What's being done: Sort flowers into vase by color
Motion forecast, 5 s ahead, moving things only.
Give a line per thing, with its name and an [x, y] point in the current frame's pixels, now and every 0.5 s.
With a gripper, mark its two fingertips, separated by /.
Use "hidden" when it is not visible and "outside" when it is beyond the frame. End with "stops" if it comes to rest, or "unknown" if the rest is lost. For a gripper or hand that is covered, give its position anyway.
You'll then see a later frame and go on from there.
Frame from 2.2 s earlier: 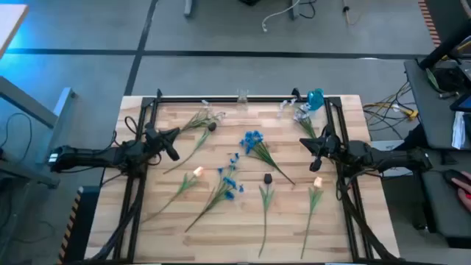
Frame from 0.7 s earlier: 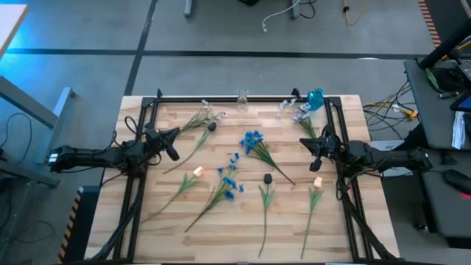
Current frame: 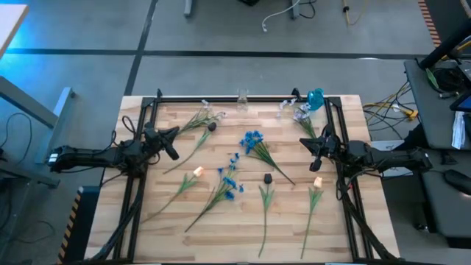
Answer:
robot's left gripper: [179, 127]/[179, 127] [185, 132]/[185, 132] [190, 140]/[190, 140] [193, 141]/[193, 141] [195, 144]/[195, 144] [199, 137]/[203, 141] [201, 138]/[203, 140] [210, 137]/[210, 137] [204, 143]/[205, 145] [194, 134]/[198, 139] [186, 125]/[190, 130]

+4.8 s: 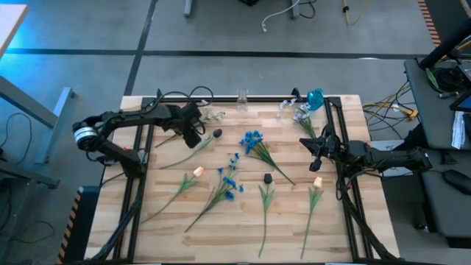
white flower bunch: [196, 122] [196, 122] [195, 118] [204, 109] [217, 117] [227, 124] [246, 127] [253, 126] [252, 125] [253, 125] [267, 114]
robot's left gripper: [186, 129]/[190, 134] [190, 124]/[193, 129] [190, 126]/[191, 128] [200, 113]/[200, 113] [217, 128]/[217, 129] [230, 135]/[230, 135] [252, 138]/[252, 138] [256, 133]/[256, 133] [255, 133]/[255, 133] [255, 134]/[255, 134] [251, 133]/[251, 139]
robot's right gripper: [299, 141]/[299, 141] [299, 141]/[299, 141] [299, 141]/[299, 141] [299, 141]/[299, 141] [299, 141]/[299, 141] [301, 139]/[301, 139] [296, 142]/[297, 141] [274, 148]/[276, 139] [252, 144]/[254, 136] [249, 140]/[251, 135] [256, 130]/[256, 130]

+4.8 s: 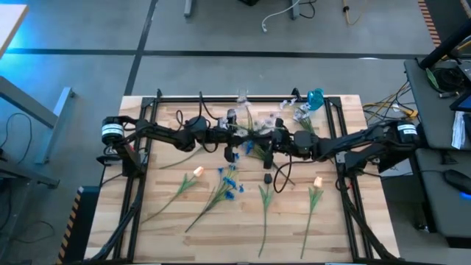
white flower bunch: [255, 126] [285, 97] [327, 74] [327, 68] [326, 64] [321, 66] [319, 71] [318, 76] [316, 76] [317, 79] [319, 80]
robot's left gripper: [255, 133]/[255, 136] [241, 137]/[241, 145] [228, 136]/[229, 144] stops
robot's right gripper: [251, 136]/[251, 136] [278, 111]/[278, 111] [316, 86]/[316, 86] [322, 77]/[322, 77] [324, 74]/[324, 74] [318, 79]/[318, 79] [319, 82]/[323, 82] [318, 87]/[325, 86] [316, 90]/[325, 87] [323, 102]/[331, 98] [318, 130]/[324, 126]

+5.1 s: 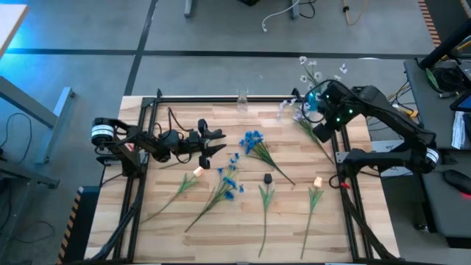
blue flower bunch: [262, 152] [262, 152] [262, 152] [262, 152] [262, 152] [258, 153] [243, 123] [244, 80] [243, 69] [241, 66] [238, 74]
robot's left gripper: [226, 137]/[227, 145] [226, 143]/[226, 148] [222, 152]/[222, 156] [221, 153]/[221, 157] [215, 154]/[215, 158] [210, 156]/[209, 159] stops
robot's right gripper: [317, 135]/[322, 131] [309, 148]/[309, 148] [289, 157]/[289, 157] [276, 160]/[278, 158] [264, 159]/[269, 153] [260, 160]/[262, 156] [242, 128]/[242, 128] [243, 81]/[244, 81] [243, 65]/[243, 65] [239, 73]/[241, 71] [241, 81]/[246, 76]

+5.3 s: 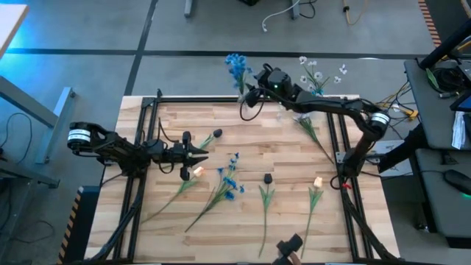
peach tulip: [312, 211] [312, 211] [312, 211] [312, 211] [312, 211] [313, 182] [313, 153] [313, 124] [345, 100] [367, 92] [371, 88]
robot's right gripper: [247, 83]/[254, 76] [261, 106]/[264, 101] [272, 147]/[272, 147] [289, 181]/[289, 181] [308, 204]/[313, 202] [312, 206]/[319, 204] [301, 193]/[301, 193] [310, 114]/[310, 114] [345, 92]/[345, 92] [360, 90]/[360, 90] [367, 87]/[367, 87]

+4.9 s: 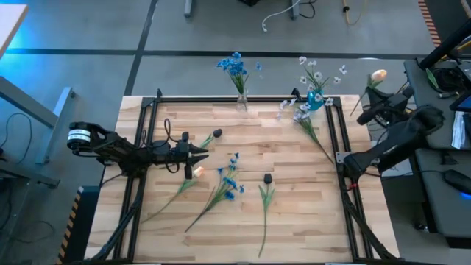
peach tulip: [369, 88] [368, 86] [368, 86] [370, 91] [370, 100] [368, 110] [368, 112] [369, 101] [364, 93] [358, 92] [351, 95]
robot's right gripper: [364, 89]/[364, 89] [366, 86]/[366, 86] [357, 90]/[357, 90] [376, 87]/[376, 87] [368, 95]/[368, 95] [363, 109]/[363, 109] [362, 114]/[362, 114] [369, 89]/[369, 89] [358, 86]/[358, 86] [345, 92]/[345, 92] [344, 94]/[344, 94]

